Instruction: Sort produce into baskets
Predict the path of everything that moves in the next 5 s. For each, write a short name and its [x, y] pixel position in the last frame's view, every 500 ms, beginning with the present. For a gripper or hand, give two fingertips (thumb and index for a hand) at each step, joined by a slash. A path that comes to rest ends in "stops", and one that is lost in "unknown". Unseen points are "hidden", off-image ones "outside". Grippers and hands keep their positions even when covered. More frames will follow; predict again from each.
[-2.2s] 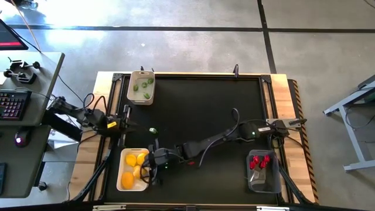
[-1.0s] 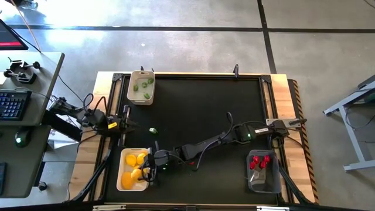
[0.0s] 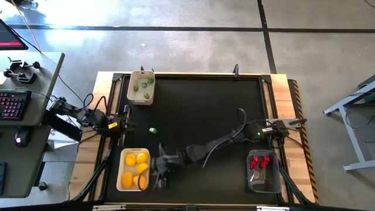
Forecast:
left gripper: [140, 125]/[139, 130] [142, 126]/[142, 130] [144, 127]/[143, 131] [144, 127]/[143, 131] [144, 127]/[144, 131] [145, 128]/[144, 131] [146, 129]/[146, 131] [147, 130]/[147, 131] [148, 131]/[148, 132] [149, 129]/[149, 130] [152, 128]/[152, 130]
right gripper: [152, 165]/[156, 181] [175, 162]/[182, 175] [184, 158]/[191, 171] [187, 157]/[192, 168] [190, 160]/[192, 165] [199, 166]/[203, 170] [218, 173]/[222, 177] [242, 176]/[246, 179] [252, 174]/[259, 179] [244, 165]/[250, 171] [221, 139]/[224, 146]

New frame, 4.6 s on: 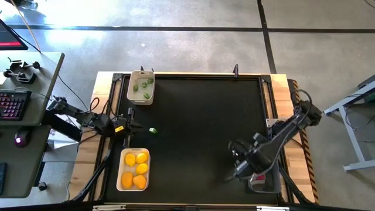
left gripper: [149, 128]/[149, 130] [152, 128]/[152, 130] [154, 126]/[153, 133] [155, 124]/[154, 136] [154, 125]/[153, 135] [153, 127]/[153, 134] [153, 127]/[153, 133] [154, 123]/[154, 128] [152, 104]/[152, 109] [146, 87]/[148, 91] [144, 84]/[148, 90]
right gripper: [241, 162]/[247, 169] [216, 133]/[219, 141] [209, 124]/[211, 130] [203, 115]/[203, 119] [203, 115]/[203, 119] [203, 114]/[203, 119] [203, 114]/[203, 118] [203, 114]/[203, 118] [202, 114]/[202, 117] [199, 112]/[199, 115] [198, 112]/[198, 114]

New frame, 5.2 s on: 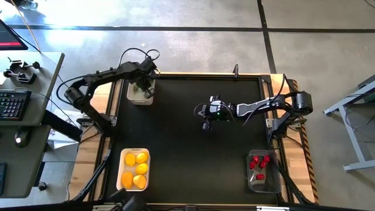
left gripper: [144, 84]/[149, 91] [150, 80]/[155, 88] [162, 94]/[163, 97] [166, 107]/[166, 109] [165, 113]/[165, 115] [161, 114]/[161, 116] [154, 113]/[154, 114] [148, 109]/[148, 111] stops
right gripper: [198, 112]/[198, 114] [199, 113]/[199, 115] [195, 116]/[195, 118] [201, 117]/[201, 119] [217, 115]/[217, 117] [229, 112]/[229, 114] [235, 109]/[235, 111] [237, 107]/[236, 108] [239, 102]/[238, 104] stops

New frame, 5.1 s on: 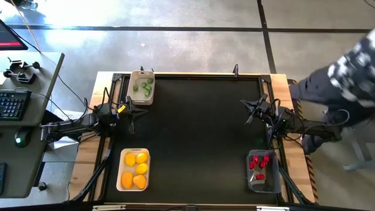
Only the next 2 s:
hand on the left: outside outside [8, 142]/[22, 139] [9, 139]/[20, 134] [11, 135]/[19, 129]
hand on the right: outside [350, 86]/[353, 87] [300, 76]/[304, 79] [303, 56]/[308, 59] [307, 37]/[313, 40]

